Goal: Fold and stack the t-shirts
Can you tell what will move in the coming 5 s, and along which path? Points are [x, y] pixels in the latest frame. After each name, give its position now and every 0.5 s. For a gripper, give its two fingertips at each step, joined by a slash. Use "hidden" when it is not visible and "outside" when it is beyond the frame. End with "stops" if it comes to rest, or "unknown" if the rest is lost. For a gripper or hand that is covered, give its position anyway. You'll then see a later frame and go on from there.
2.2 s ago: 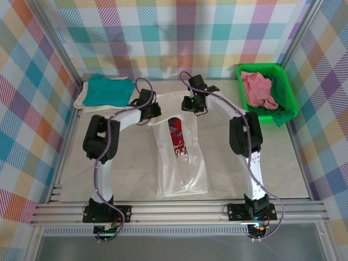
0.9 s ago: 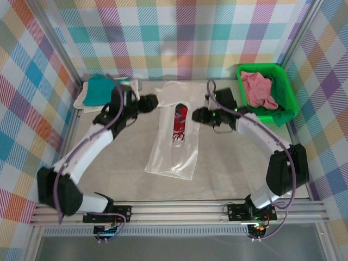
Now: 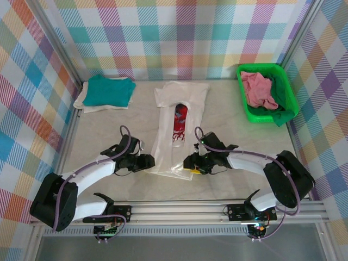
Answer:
white t-shirt with red print: [176, 129] [178, 128] [178, 128] [178, 131] [178, 134] [178, 128] [178, 118] [177, 116] stops
robot's left gripper: [146, 166]/[154, 164] [155, 167]/[157, 166] [157, 164]/[158, 164] [157, 167]/[157, 167] [157, 168]/[157, 168] [163, 167]/[163, 167] [160, 124]/[161, 124] [162, 117]/[162, 117] [153, 107]/[162, 105] [167, 117]/[168, 117] [167, 102]/[168, 102]
robot's right gripper: [184, 167]/[190, 170] [184, 168]/[191, 170] [191, 172]/[199, 175] [189, 176]/[195, 179] [188, 174]/[188, 174] [198, 168]/[198, 168] [198, 126]/[199, 126] [195, 115]/[195, 115] [197, 109]/[204, 111] [187, 126]/[189, 126] [187, 121]/[188, 122]

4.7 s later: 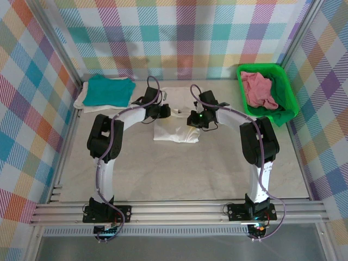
robot's left gripper: [167, 113]/[169, 113] [166, 99]/[167, 99] [156, 96]/[159, 96] [159, 122]/[161, 122] [158, 139]/[159, 138] [153, 142]/[158, 139] [158, 146]/[166, 143] [160, 146]/[161, 145] [164, 145]/[164, 145] [162, 145]/[162, 145] [160, 146]/[160, 146]
robot's right gripper: [188, 124]/[189, 125] [187, 119]/[188, 119] [193, 106]/[193, 106] [190, 110]/[192, 110] [187, 137]/[187, 137] [192, 135]/[195, 137] [194, 138]/[199, 140] [202, 138]/[207, 141] [199, 141]/[204, 145] [199, 142]/[205, 146] [198, 142]/[198, 142]

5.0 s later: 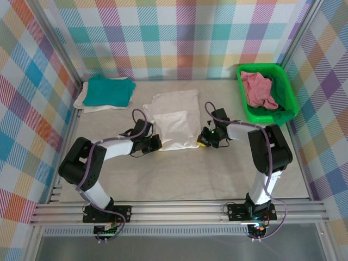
white t-shirt with red print: [175, 119] [179, 141] [177, 133] [175, 125] [175, 122] [175, 122] [175, 122] [175, 122] [176, 121] [171, 117] [156, 97]
robot's left gripper: [160, 146]/[160, 146] [157, 164]/[157, 164] [157, 131]/[157, 131] [154, 109]/[154, 109] [151, 103]/[156, 102] [159, 124]/[162, 123] [139, 116]/[150, 109] [151, 128]/[162, 123] [165, 124]/[168, 122] [158, 117]/[158, 117] [145, 91]/[146, 91]
robot's right gripper: [198, 142]/[198, 143] [197, 168]/[198, 168] [201, 131]/[202, 131] [196, 108]/[197, 108] [193, 103]/[194, 104] [186, 127]/[186, 127] [193, 110]/[200, 115] [192, 117]/[200, 122] [190, 117]/[195, 122] [193, 114]/[201, 120] [188, 104]/[198, 108]

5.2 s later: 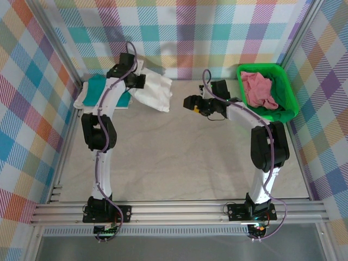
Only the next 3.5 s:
white t-shirt with red print: [151, 89] [116, 76] [114, 82] [112, 86] stops
robot's left gripper: [140, 82]/[141, 82] [108, 68]/[109, 68] [99, 83]/[99, 83] [86, 67]/[104, 65] [106, 102]/[126, 100] [105, 133]/[123, 130] [110, 132]/[129, 131] [112, 130]/[130, 129]
robot's right gripper: [184, 105]/[193, 109] [183, 107]/[192, 111] [186, 107]/[195, 112] [185, 103]/[195, 107] [210, 107]/[229, 107] [227, 114]/[246, 115] [229, 122]/[248, 123] [228, 131]/[246, 130]

